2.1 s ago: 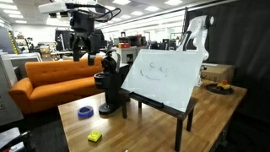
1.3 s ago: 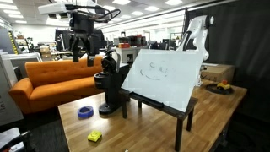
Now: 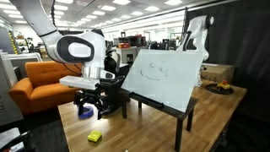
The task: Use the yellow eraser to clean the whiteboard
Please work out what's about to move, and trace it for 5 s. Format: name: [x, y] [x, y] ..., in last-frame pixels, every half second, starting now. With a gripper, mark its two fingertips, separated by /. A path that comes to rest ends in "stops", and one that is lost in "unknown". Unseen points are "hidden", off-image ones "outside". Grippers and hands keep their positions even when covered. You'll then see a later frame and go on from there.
gripper: [99, 118]/[82, 114] [110, 123]/[92, 121] [112, 122]/[94, 121] [106, 124]/[89, 123] [101, 131]/[86, 128] [101, 133]/[86, 130] [100, 136]/[85, 133] [102, 135]/[88, 133] [103, 135]/[89, 132] [103, 135]/[90, 133] [100, 136]/[92, 135]

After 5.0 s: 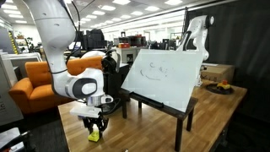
yellow eraser: [94, 136] [94, 132] [86, 125] [90, 115] [97, 104] [104, 93] [122, 82] [146, 77] [149, 79] [152, 75] [157, 70]
gripper: [100, 136]/[92, 135] [100, 131]/[92, 131] [94, 123]/[83, 125] [97, 113]/[86, 118] [104, 98]/[94, 105] [107, 90]/[99, 97] [125, 79]/[118, 86] [148, 73]/[143, 80] [149, 77]/[146, 83] [151, 73]/[150, 80] [155, 69]/[155, 76]

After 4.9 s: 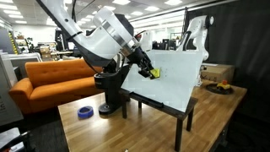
yellow eraser: [155, 73] [162, 62] [164, 67] [160, 67] [159, 67] [156, 67] [153, 67] [151, 67] [150, 68] [146, 69] [140, 70]
gripper: [153, 72]/[153, 78] [160, 60]/[161, 66] [162, 67]/[163, 74] [159, 65]/[159, 72] [158, 65]/[158, 72] [154, 65]/[155, 71] [152, 65]/[153, 71] [150, 65]/[151, 71] [148, 65]/[149, 71] [147, 66]/[147, 73] [141, 68]/[140, 74]

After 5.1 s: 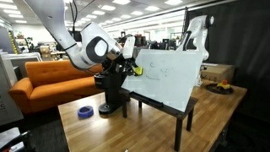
yellow eraser: [138, 71] [134, 71] [136, 68] [140, 67] [142, 70] [143, 73] [147, 79] [156, 79] [164, 76] [162, 76] [155, 77]
gripper: [138, 68]/[137, 75] [133, 68]/[133, 75] [136, 65]/[135, 71] [140, 64]/[139, 71] [142, 67]/[140, 74] [143, 70]/[141, 77] [147, 75]/[144, 83] [159, 75]/[156, 83] [166, 72]/[163, 81] [164, 72]/[162, 80] [155, 73]/[152, 81]

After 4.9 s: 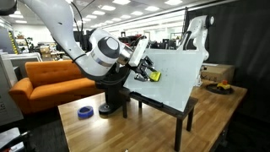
yellow eraser: [155, 76] [151, 79] [148, 79] [147, 78] [148, 77] [149, 77] [148, 76] [144, 76] [141, 76] stops
gripper: [156, 73]/[153, 80] [151, 76]/[148, 83] [148, 76]/[146, 84] [146, 75]/[145, 82] [147, 75]/[146, 82] [149, 74]/[148, 81] [148, 74]/[147, 80] [143, 73]/[143, 80] [140, 74]/[140, 80] stops

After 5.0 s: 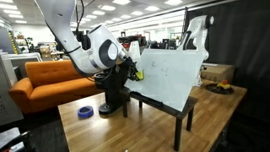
yellow eraser: [139, 76] [142, 73] [145, 70] [145, 71] [145, 72] [142, 75] [140, 77] [140, 76] [144, 71] [151, 65] [154, 64]
gripper: [138, 74]/[138, 80] [137, 72]/[137, 78] [142, 67]/[143, 73] [146, 67]/[147, 74] [144, 70]/[145, 76] [140, 73]/[141, 79] [138, 75]/[139, 81] [137, 75]/[139, 81] [142, 69]/[144, 75] [150, 63]/[152, 69] [153, 62]/[155, 69]

